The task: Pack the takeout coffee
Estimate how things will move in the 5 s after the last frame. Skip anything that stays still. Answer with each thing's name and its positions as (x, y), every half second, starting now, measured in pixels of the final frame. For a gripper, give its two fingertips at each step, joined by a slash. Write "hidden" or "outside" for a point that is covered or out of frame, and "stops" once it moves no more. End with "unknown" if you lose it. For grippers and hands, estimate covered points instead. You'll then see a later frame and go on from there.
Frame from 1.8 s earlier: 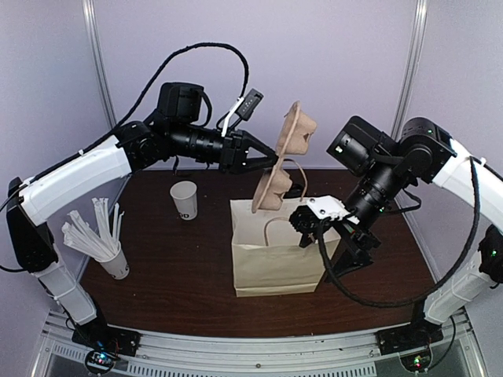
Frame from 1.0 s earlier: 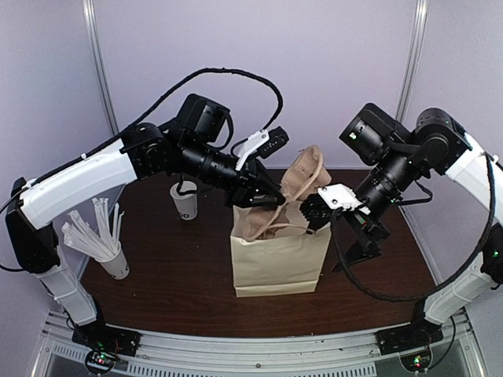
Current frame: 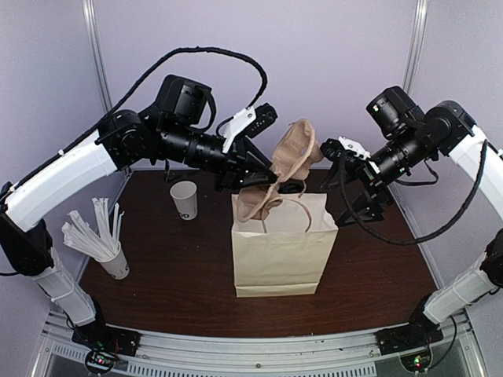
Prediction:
brown cardboard cup carrier: (279, 171) (277, 177) (276, 179) (280, 185) (286, 185) (288, 184) (291, 179) (286, 199) (280, 215) (272, 218) (265, 219)
cream paper bag with handles: (281, 243) (281, 243) (281, 243) (282, 245) (283, 244) (283, 244) (284, 246) (284, 249) (278, 248) (267, 246) (260, 248)
robot's left gripper: (272, 170)/(275, 179) (269, 179)/(271, 187) (269, 177)/(272, 186) (277, 185)/(280, 194) (285, 179)/(287, 188) (285, 177)/(287, 186) (288, 178)/(289, 187) (287, 194)/(288, 202) (274, 222)/(276, 230) (265, 218)/(267, 227) (259, 220)/(262, 229)
robot's right gripper: (336, 225)/(321, 191) (312, 203)/(305, 193) (304, 185)/(301, 178) (306, 179)/(303, 174) (335, 162)/(332, 158) (341, 160)/(338, 158) (341, 159)/(338, 157) (341, 163)/(338, 160) (341, 164)/(338, 162) (340, 170)/(337, 167) (327, 204)/(323, 197)

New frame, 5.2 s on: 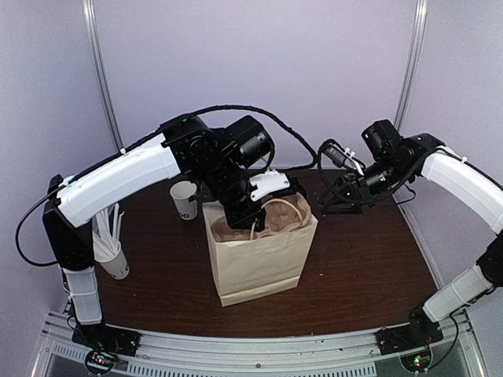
brown cardboard cup carrier: (263, 221) (256, 215) (250, 215) (247, 214) (245, 214) (244, 214) (243, 218) (242, 223) (242, 224) (238, 225) (237, 225)
cream paper bag with handles: (259, 250) (254, 252) (251, 251) (248, 248) (246, 247) (244, 247) (244, 249) (240, 251) stops
robot's left gripper: (257, 221)/(261, 230) (250, 213)/(254, 222) (246, 214)/(250, 223) (244, 213)/(249, 221) (240, 211)/(246, 219) (239, 212)/(245, 220) (237, 215)/(243, 223) (237, 225)/(243, 233) (236, 223)/(242, 231) (232, 224)/(238, 232) (230, 226)/(236, 234)
robot's right gripper: (322, 211)/(318, 203) (313, 217)/(314, 211) (300, 216)/(302, 210) (295, 200)/(302, 197) (292, 204)/(300, 199) (287, 202)/(296, 197) (295, 196)/(305, 189) (299, 193)/(310, 186) (291, 202)/(300, 195) (284, 208)/(295, 199) (286, 203)/(297, 194)

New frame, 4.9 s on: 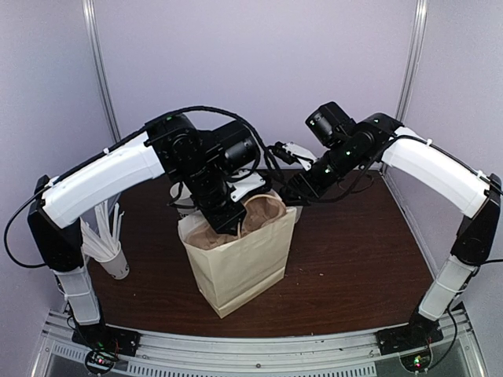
brown cardboard cup carrier: (237, 224) (237, 232) (233, 242) (235, 256) hidden hidden hidden hidden hidden hidden hidden
cream paper bag with handles: (237, 252) (236, 255) (235, 257) (238, 258) (238, 258) (235, 254) (236, 253) (238, 246) (230, 239) (219, 235) (213, 233)
robot's left gripper: (230, 225)/(237, 233) (231, 235)/(237, 243) (229, 248)/(235, 255) (234, 266)/(239, 273) (234, 276)/(240, 283) (232, 278)/(237, 284) (230, 273)/(241, 287) (229, 247)/(249, 272) (228, 222)/(248, 249) (223, 200)/(241, 225) (188, 150)/(206, 166)
robot's right gripper: (285, 204)/(295, 195) (289, 202)/(300, 193) (295, 199)/(306, 188) (298, 197)/(310, 186) (298, 197)/(310, 186) (297, 199)/(308, 188) (296, 199)/(308, 189) (294, 203)/(304, 191) (297, 205)/(305, 190) (297, 209)/(302, 194) (297, 211)/(302, 195)

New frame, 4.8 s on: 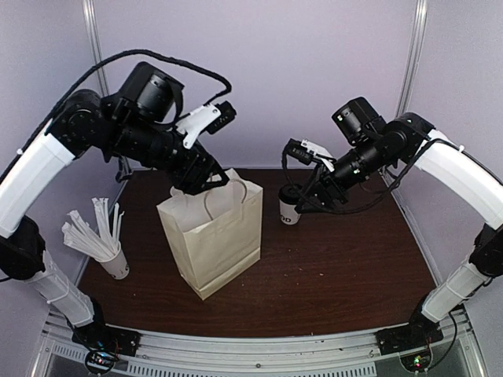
brown cardboard cup carrier: hidden hidden hidden hidden (247, 247) (260, 256) (251, 238) hidden hidden hidden hidden
cream paper bag with handles: (213, 233) (214, 233) (214, 233) (230, 230) (257, 243) (271, 258) (260, 229) (257, 225) (254, 219) (280, 187) (282, 186)
robot's left gripper: (210, 163)/(226, 181) (175, 172)/(197, 183) (190, 195)/(195, 196) (212, 187)/(213, 187) (246, 226)/(247, 226) (256, 231)/(256, 231) (238, 196)/(239, 196) (239, 184)/(244, 190) (237, 159)/(237, 160) (249, 109)/(249, 109) (256, 104)/(256, 104)
robot's right gripper: (297, 210)/(302, 195) (297, 211)/(301, 195) (298, 213)/(303, 198) (317, 193)/(327, 182) (330, 190)/(340, 181) (330, 194)/(340, 185) (345, 207)/(334, 186) (290, 205)/(289, 191) (277, 183)/(277, 183) (294, 106)/(294, 106) (301, 99)/(301, 99)

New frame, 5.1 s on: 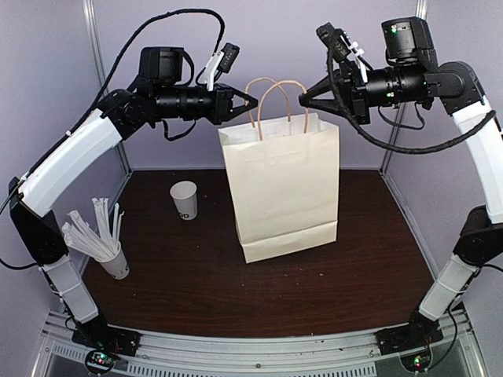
cream paper bag with handles: (282, 187) (296, 220) (299, 218) (298, 213) (303, 193) (295, 194) (324, 259) (323, 252) (325, 249) (325, 236) (331, 234)
robot's left gripper: (256, 104)/(256, 104) (239, 105)/(264, 113) (253, 123)/(271, 132) (285, 163)/(289, 164) (287, 124)/(287, 124) (283, 118)/(286, 119) (271, 129)/(289, 136) (271, 168)/(283, 184) (294, 198)/(298, 220) (315, 199)/(319, 217) (272, 181)/(279, 208)
robot's right gripper: (300, 101)/(300, 101) (298, 130)/(302, 105) (328, 161)/(331, 134) (330, 176)/(330, 176) (335, 126)/(335, 126) (329, 141)/(329, 141) (330, 157)/(335, 132) (353, 177)/(357, 154) (347, 190)/(350, 178) (335, 165)/(335, 164) (345, 181)/(345, 181)

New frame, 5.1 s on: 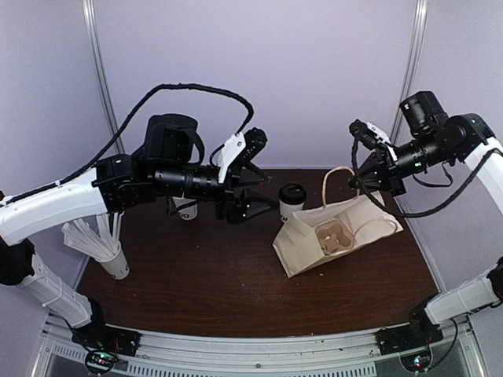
brown cardboard cup carrier: (324, 243) (332, 275) (331, 285) (331, 284) (332, 280) (334, 274) (335, 272) hidden hidden hidden hidden
cream paper bag with handles: (332, 234) (333, 282) (336, 295) (338, 294) (340, 282) (344, 267) (345, 260) (327, 233) (310, 199) (307, 190) (307, 187)
robot's left gripper: (269, 179)/(277, 205) (264, 179)/(275, 203) (257, 189)/(268, 211) (256, 189)/(266, 212) (272, 216)/(268, 244) (319, 244)/(316, 265) (340, 249)/(337, 259) (334, 218)/(334, 219) (314, 121)/(314, 121) (306, 125)/(307, 126) (301, 132)/(301, 133)
robot's right gripper: (350, 184)/(350, 184) (373, 234)/(373, 234) (374, 258)/(373, 257) (372, 260)/(371, 259) (354, 226)/(354, 226) (353, 221)/(353, 221) (348, 210)/(348, 210) (342, 167)/(342, 167) (338, 106)/(338, 105) (333, 104)/(333, 104) (329, 106)/(329, 106)

